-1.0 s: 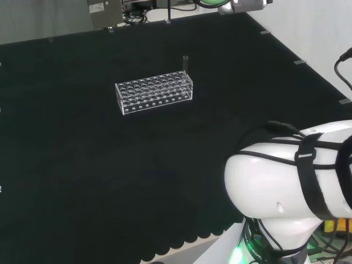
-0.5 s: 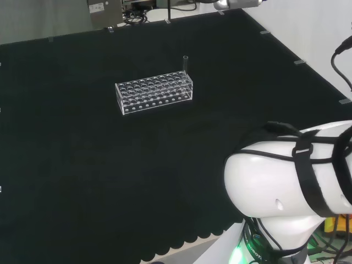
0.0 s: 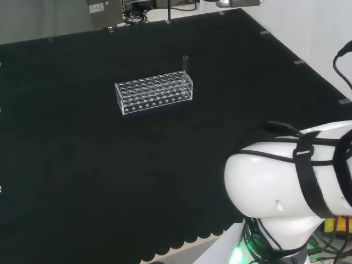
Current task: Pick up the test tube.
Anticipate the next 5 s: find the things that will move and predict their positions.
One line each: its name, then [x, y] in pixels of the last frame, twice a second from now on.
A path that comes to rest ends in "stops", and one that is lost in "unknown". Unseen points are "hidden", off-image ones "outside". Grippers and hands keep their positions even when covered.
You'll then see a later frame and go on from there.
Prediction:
robot's hand: outside outside outside [181, 22] [184, 38] [186, 49] [188, 57] [187, 61] [184, 66] [185, 68] [179, 63]

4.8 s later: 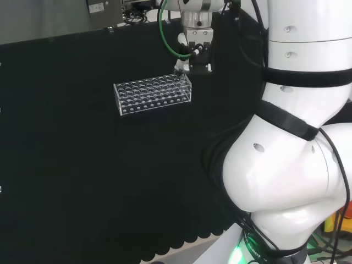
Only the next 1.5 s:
clear glass test tube: [183, 75] [181, 74] [180, 71] [180, 67]
robot's hand: [178, 64] [180, 60] [182, 57] [182, 44]

